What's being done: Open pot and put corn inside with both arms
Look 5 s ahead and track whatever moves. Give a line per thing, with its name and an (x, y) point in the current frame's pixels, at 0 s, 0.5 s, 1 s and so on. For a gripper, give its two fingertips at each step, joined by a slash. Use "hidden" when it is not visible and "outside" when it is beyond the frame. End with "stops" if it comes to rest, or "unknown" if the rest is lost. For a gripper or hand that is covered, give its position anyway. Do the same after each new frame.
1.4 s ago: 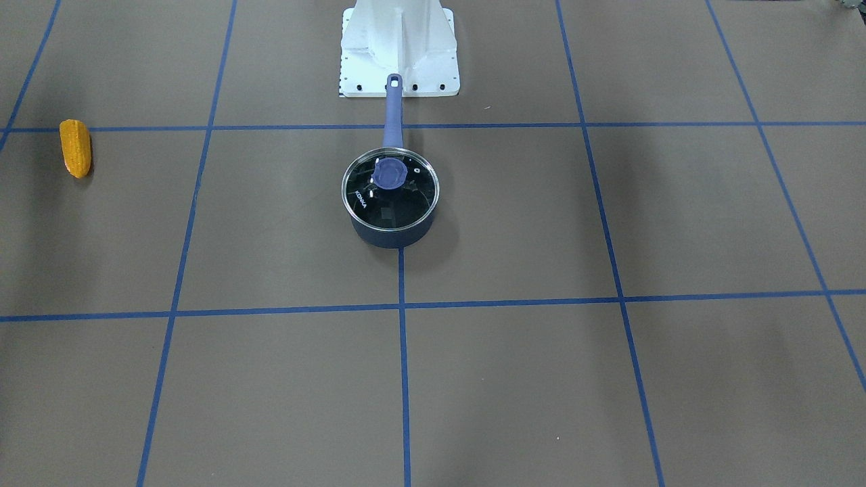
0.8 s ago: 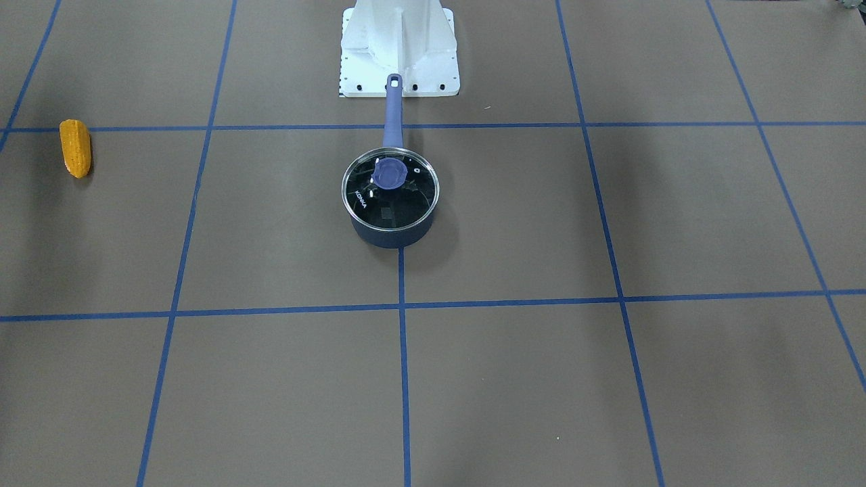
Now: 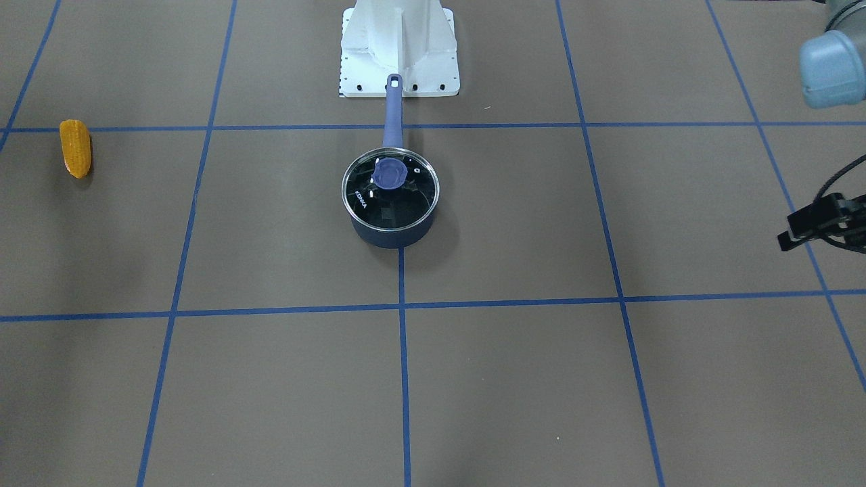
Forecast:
robot's left gripper: (846, 244)/(784, 244) (682, 246)/(620, 245) (551, 246)/(490, 244) (486, 228)/(427, 221) (451, 215)/(396, 205) stops
robot's right gripper: outside (27, 164)/outside (33, 147)/outside (53, 137)/(2, 160) (68, 132)/(21, 156) (73, 131)/(28, 154) (86, 127)/(43, 150) (90, 126)/(49, 146) (90, 129)/(53, 144) (92, 130)/(55, 145) (93, 132)/(61, 145)

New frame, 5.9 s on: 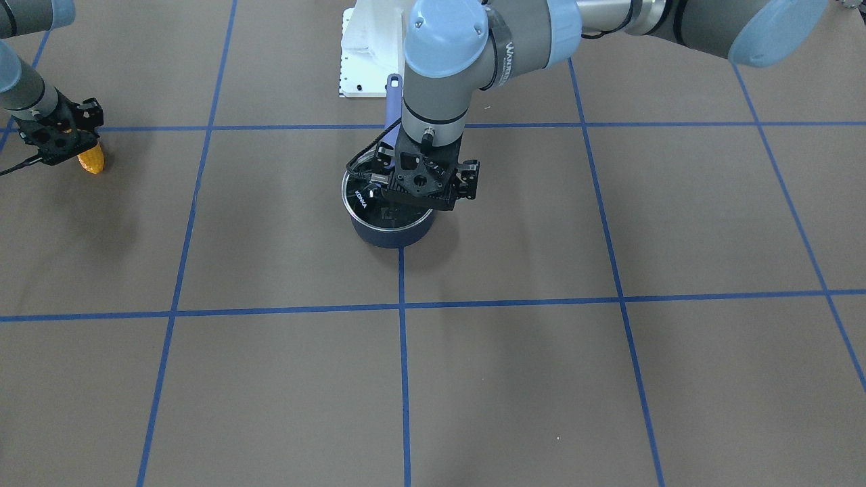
yellow corn cob: (88, 147) (100, 156) (113, 165) (125, 174) (132, 180) (132, 181) (133, 183) (135, 184) (137, 185) (149, 188) (172, 195)
robot's left gripper: (449, 209)/(395, 199) (454, 204)/(400, 195) (442, 189)/(390, 179) (417, 185)/(368, 170) (414, 187)/(366, 172) (413, 187)/(369, 173) (407, 183)/(368, 170) (404, 182)/(367, 170) (401, 181)/(371, 172) (402, 181)/(372, 172) (406, 187)/(374, 176)
robot's right gripper: (95, 135)/(76, 144) (103, 142)/(84, 151) (127, 155)/(108, 165) (141, 164)/(123, 175) (144, 167)/(126, 177) (145, 167)/(126, 178) (145, 168)/(126, 178) (144, 169)/(126, 179) (146, 170)/(127, 181) (160, 175)/(141, 186) (200, 182)/(181, 195)

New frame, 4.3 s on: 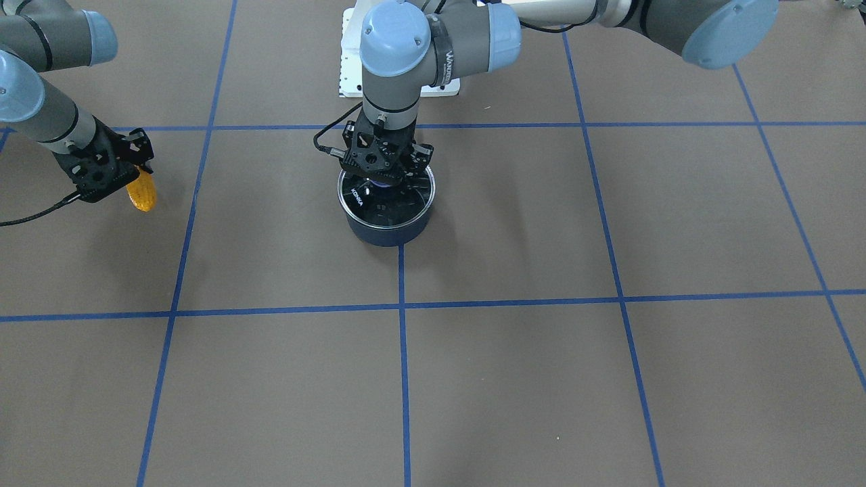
yellow corn cob: (138, 185) (162, 192) (202, 192) (274, 181) (335, 173) (372, 176) (389, 192) (396, 197) stops
glass lid with blue knob: (387, 187) (386, 189) (403, 196) (453, 210) (507, 223) (563, 234) (614, 240) (641, 242) (655, 241) (670, 241) (669, 243)
robot's left gripper: (402, 181)/(372, 172) (402, 183)/(371, 173) (423, 191)/(391, 180) (471, 203)/(439, 191) (524, 215)/(492, 201) (584, 230)/(552, 214) (647, 238)/(616, 221) (683, 240)/(653, 224) (697, 239)/(668, 223) stops
robot's right gripper: (152, 173)/(134, 183) (179, 180)/(160, 191) (228, 180)/(210, 193) (289, 163)/(272, 178) (348, 160)/(330, 174) (384, 160)/(364, 175) (399, 150)/(361, 179) (393, 157)/(351, 188) (384, 167)/(340, 198) stops

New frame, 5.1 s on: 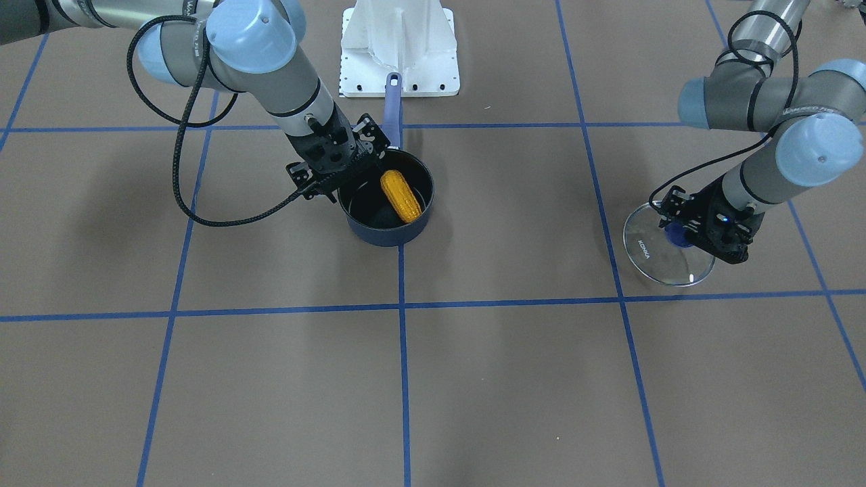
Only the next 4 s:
robot's left gripper: (692, 240)/(664, 226) (691, 243)/(663, 229) (690, 246)/(657, 229) (695, 247)/(652, 224) (751, 256)/(701, 234) (831, 257)/(774, 240) outside/(830, 226) outside outside
robot's right gripper: (380, 170)/(336, 200) (380, 170)/(336, 200) (379, 171)/(335, 201) (376, 174)/(331, 204) (313, 213)/(261, 243) (235, 238)/(182, 266) (104, 251)/(43, 271) outside outside

